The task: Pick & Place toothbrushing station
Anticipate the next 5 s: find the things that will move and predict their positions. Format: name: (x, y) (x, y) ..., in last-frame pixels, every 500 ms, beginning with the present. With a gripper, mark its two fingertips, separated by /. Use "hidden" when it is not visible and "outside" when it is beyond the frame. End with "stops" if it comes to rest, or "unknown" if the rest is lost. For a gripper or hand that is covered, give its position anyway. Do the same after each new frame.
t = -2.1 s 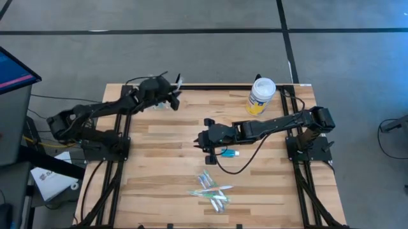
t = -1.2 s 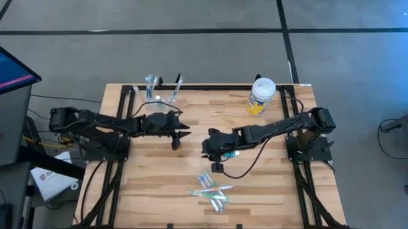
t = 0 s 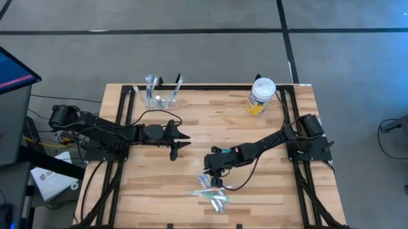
green and white toothbrush: (215, 186) (215, 186) (215, 186) (215, 186) (215, 186) (216, 187) (220, 189) (221, 190) stops
robot's right gripper: (204, 173)/(204, 170) (203, 174)/(203, 171) (203, 170)/(203, 168) (202, 169)/(202, 166) (203, 170)/(203, 167) (202, 168)/(203, 165) (202, 172)/(203, 169) (204, 171)/(204, 168) (206, 167)/(206, 164) (212, 171)/(213, 168) (214, 171)/(214, 168)

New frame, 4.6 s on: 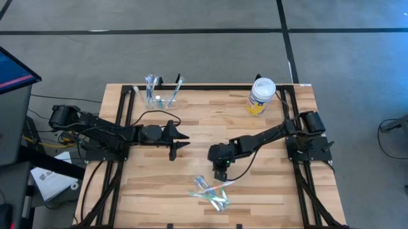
green and white toothbrush: (222, 190) (224, 190) (225, 190) (225, 190) (225, 190) (225, 190) (225, 189) (224, 187) (219, 177) (209, 162) hidden
orange and white toothbrush: (217, 187) (218, 186) (220, 185) (220, 185) (220, 185) (221, 185) (221, 183) (219, 182) (214, 179) (213, 184) (213, 186)
robot's right gripper: (213, 170)/(213, 167) (214, 171)/(215, 168) (217, 167)/(217, 167) (215, 165)/(215, 165) (218, 168)/(218, 164) (220, 168)/(221, 162) (220, 165)/(220, 165) (217, 164)/(217, 164) (209, 157)/(209, 157) (201, 148)/(201, 148) (197, 142)/(197, 142)

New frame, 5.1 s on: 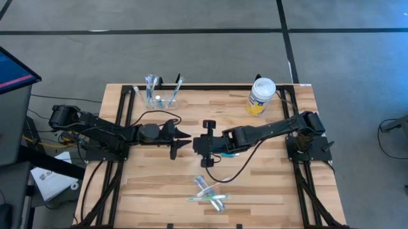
green and white toothbrush: hidden hidden (193, 142) (193, 142) (193, 139) (185, 120) (172, 99) (165, 90) (164, 89) (165, 91) (166, 92)
robot's left gripper: (191, 136)/(192, 141) (192, 137)/(193, 144) (193, 134)/(193, 143) (193, 133)/(193, 135) (193, 132)/(193, 132) (186, 117)/(186, 117) (171, 93)/(171, 94) (163, 83)/(163, 83) (163, 82)/(164, 82) (167, 87)/(168, 87) (168, 88)/(169, 88)
robot's right gripper: (196, 141)/(196, 141) (192, 137)/(192, 137) (188, 135)/(188, 135) (187, 134)/(187, 134) (190, 133)/(190, 132) (201, 128)/(202, 125) (207, 129)/(208, 127) (206, 129)/(206, 127) stops

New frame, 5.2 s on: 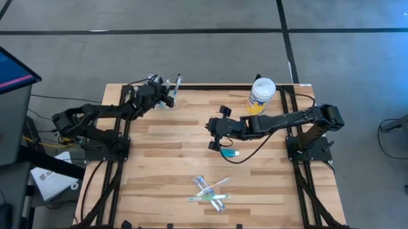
robot's left gripper: (167, 88)/(169, 89) (167, 85)/(172, 88) (176, 91)/(180, 94) (189, 114)/(191, 120) (192, 125)/(193, 132) (192, 144)/(191, 151) stops
robot's right gripper: (205, 126)/(206, 125) (206, 125)/(206, 124) (204, 130)/(205, 129) (206, 145)/(206, 144) (209, 156)/(209, 155) (213, 173)/(213, 172) (209, 186)/(208, 184) (208, 191)/(207, 187) stops

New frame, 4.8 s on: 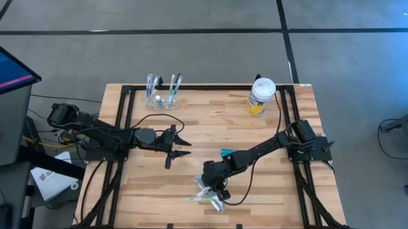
orange and white toothbrush: (214, 186) (214, 186) (214, 186) (214, 186) (214, 186) (214, 186) (207, 182) (197, 181) (186, 173) (187, 158) (193, 143)
robot's left gripper: (191, 145)/(191, 152) (191, 145)/(191, 152) (191, 145)/(191, 152) (191, 145)/(191, 152) (191, 145)/(191, 152) (191, 145)/(191, 152) (191, 145)/(191, 152) (191, 144)/(191, 151) (191, 141)/(191, 148) (191, 137)/(192, 144) (192, 134)/(192, 141)
robot's right gripper: (209, 191)/(207, 187) (210, 191)/(208, 187) (211, 190)/(208, 183) (212, 190)/(210, 185) (213, 189)/(212, 184) (213, 187)/(213, 186) (208, 182)/(208, 182) (197, 181)/(197, 181) (184, 178)/(184, 178) (188, 157)/(188, 157) (195, 144)/(195, 144)

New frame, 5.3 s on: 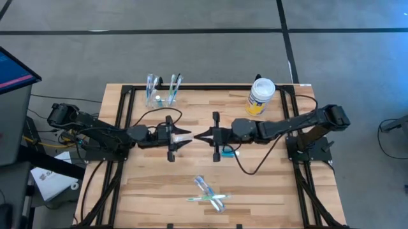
orange and white toothbrush: (193, 137) (191, 134) (189, 132) (187, 132) (187, 132) (182, 122) (177, 111) (173, 102) (167, 95) (161, 89) (160, 89)
robot's left gripper: (192, 132)/(192, 140) (191, 132)/(191, 140) (188, 129)/(189, 137) (188, 131)/(188, 135) (188, 132)/(188, 133) (189, 130)/(189, 131) (183, 114)/(183, 114) (176, 98)/(176, 98) (171, 90)/(171, 90) (166, 87)/(166, 87) (166, 90)/(167, 90)
robot's right gripper: (194, 137)/(194, 137) (194, 135)/(194, 135) (193, 133)/(193, 133) (192, 132)/(192, 132) (191, 132)/(191, 132) (192, 134)/(192, 128) (192, 134)/(192, 128) (192, 138)/(192, 132) stops

